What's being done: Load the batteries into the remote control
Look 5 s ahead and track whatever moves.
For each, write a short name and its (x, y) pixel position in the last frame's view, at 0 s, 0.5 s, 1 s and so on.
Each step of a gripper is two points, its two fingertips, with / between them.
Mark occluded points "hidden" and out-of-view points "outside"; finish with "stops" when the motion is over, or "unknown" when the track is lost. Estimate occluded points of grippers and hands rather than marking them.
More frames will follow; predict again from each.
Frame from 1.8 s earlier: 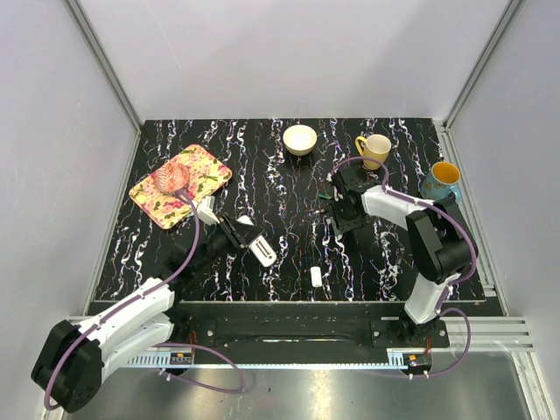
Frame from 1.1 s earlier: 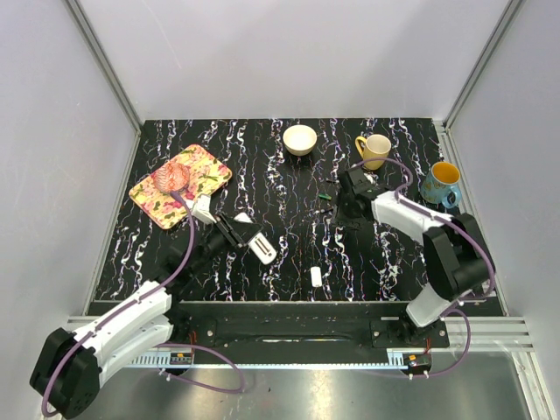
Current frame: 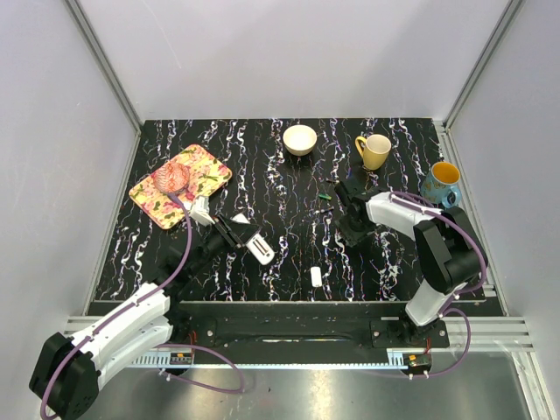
white remote control: (253, 239) (253, 239) (254, 241) (256, 241) (257, 241) (258, 242) (258, 242) (264, 239) (276, 233) (283, 235) (286, 235)
left gripper: (260, 228)/(254, 234) (260, 228)/(254, 234) (261, 229)/(255, 236) (263, 229)/(257, 236) (264, 230)/(258, 237) (265, 231)/(259, 237) (265, 231)/(259, 237) (271, 226)/(264, 233) (281, 221)/(275, 229) (287, 223)/(281, 231) (288, 224)/(282, 232)
right gripper: (350, 245)/(341, 232) (353, 244)/(344, 234) (339, 236)/(333, 228) (338, 242)/(332, 233) (338, 243)/(332, 234) (339, 243)/(333, 235) (338, 244)/(333, 237) (327, 238)/(321, 232) (308, 253)/(302, 246) (297, 252)/(292, 245) (296, 253)/(290, 246)

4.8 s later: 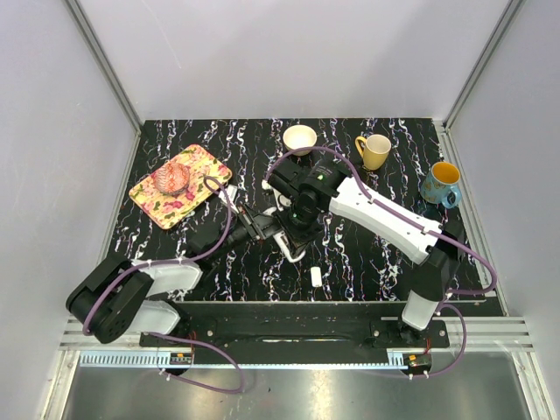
left gripper: (287, 223)/(282, 231) (289, 226)/(284, 233) (291, 228)/(285, 235) (292, 230)/(287, 237) (294, 231)/(288, 238) (294, 231)/(289, 238) (295, 231)/(289, 238) stops
right gripper: (296, 253)/(291, 246) (295, 253)/(290, 246) (295, 254)/(290, 247) (297, 256)/(291, 249) (298, 257)/(293, 250) (298, 257)/(293, 250) (298, 257)/(293, 250) (297, 256)/(292, 249) (296, 254)/(291, 247) (293, 248)/(288, 241) (302, 236)/(296, 228)

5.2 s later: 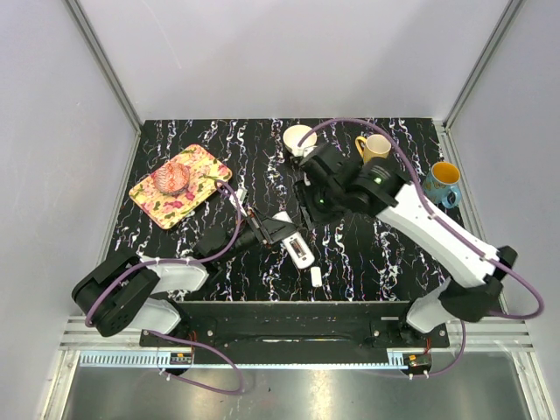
right gripper: (311, 229)/(304, 220) (310, 240)/(306, 234) (296, 252)/(294, 247) (293, 250)/(291, 246) (289, 251)/(289, 247) (284, 254)/(286, 249) (283, 252)/(284, 248) (282, 249)/(284, 245) (286, 240)/(287, 235) stops

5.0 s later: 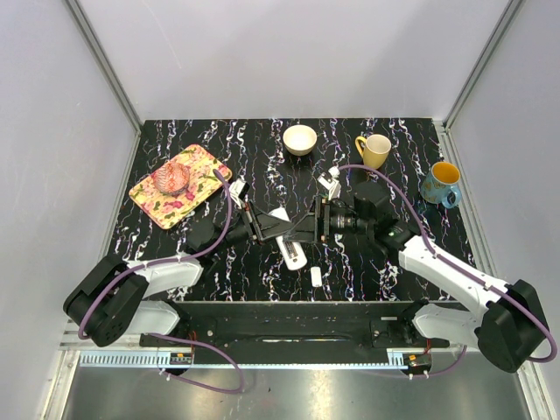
white remote control: (288, 238) (288, 238) (288, 237) (287, 235) (287, 233) (285, 233) (279, 237) (271, 239) (275, 234) (279, 230) (280, 230)
black battery: (291, 249) (291, 249) (291, 248) (291, 245) (290, 243) (289, 242) (283, 247) (275, 249) (280, 244) (283, 240) (285, 240)
left gripper: (295, 226)/(289, 233) (296, 226)/(290, 233) (296, 225)/(290, 232) (295, 223)/(289, 230) (295, 221)/(288, 229) (294, 220)/(287, 228) (287, 225)/(280, 233) (279, 227)/(272, 234) (283, 223)/(276, 230) (287, 219)/(280, 226) (288, 219)/(281, 226)
right gripper: (284, 241)/(285, 236) (283, 242)/(283, 238) (283, 243)/(283, 239) (284, 245)/(284, 240) (284, 246)/(285, 242) (289, 242)/(290, 238) (314, 210)/(312, 205) (310, 225)/(310, 221) (294, 232)/(294, 227) (288, 244)/(288, 239) (285, 244)/(286, 240)

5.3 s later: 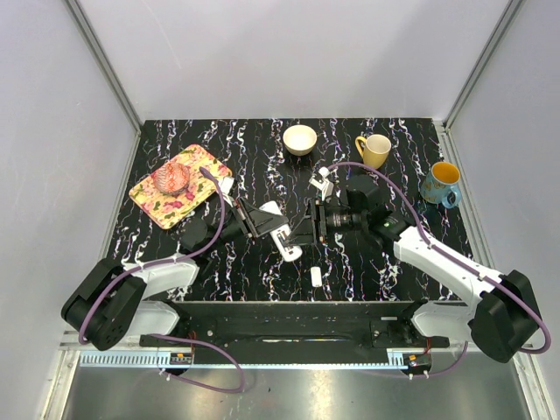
white remote control: (281, 231) (276, 231) (267, 236) (259, 241) (259, 241) (259, 241) (259, 241) (260, 245) (261, 250) stops
black battery: (285, 241) (279, 241) (272, 245) (264, 250) (264, 250) (264, 251) (264, 251) (265, 255) (265, 261) stops
left gripper: (289, 220)/(282, 227) (284, 220)/(277, 227) (276, 224)/(269, 231) (267, 228)/(260, 236) (267, 228)/(260, 236) (267, 229)/(260, 237) (267, 229)/(260, 237) (268, 233)/(261, 241) (269, 239)/(262, 246) stops
right gripper: (283, 245)/(284, 241) (304, 208)/(304, 204) (316, 195)/(311, 190) (326, 190)/(314, 185) (327, 198)/(312, 191) (327, 200)/(314, 193) (328, 202)/(316, 197) (327, 210)/(317, 205) (327, 223)/(317, 213) (329, 229)/(317, 218) (331, 192)/(323, 181)

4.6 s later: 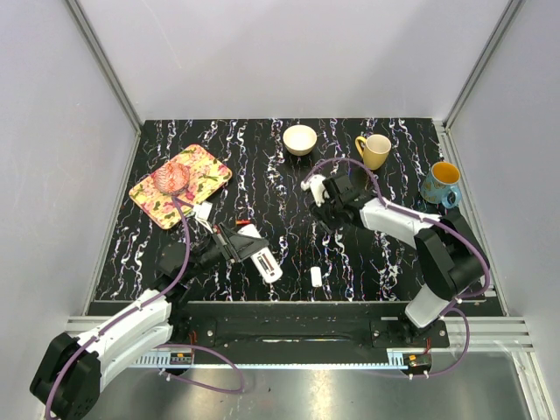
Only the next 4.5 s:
right gripper: (330, 230)/(318, 220) (333, 194)/(325, 184) (341, 224)/(332, 217) (345, 240)/(336, 234) (337, 221)/(323, 215) (335, 233)/(324, 232) (333, 225)/(322, 221) (337, 225)/(326, 221) (338, 226)/(328, 223) (340, 227)/(330, 225)

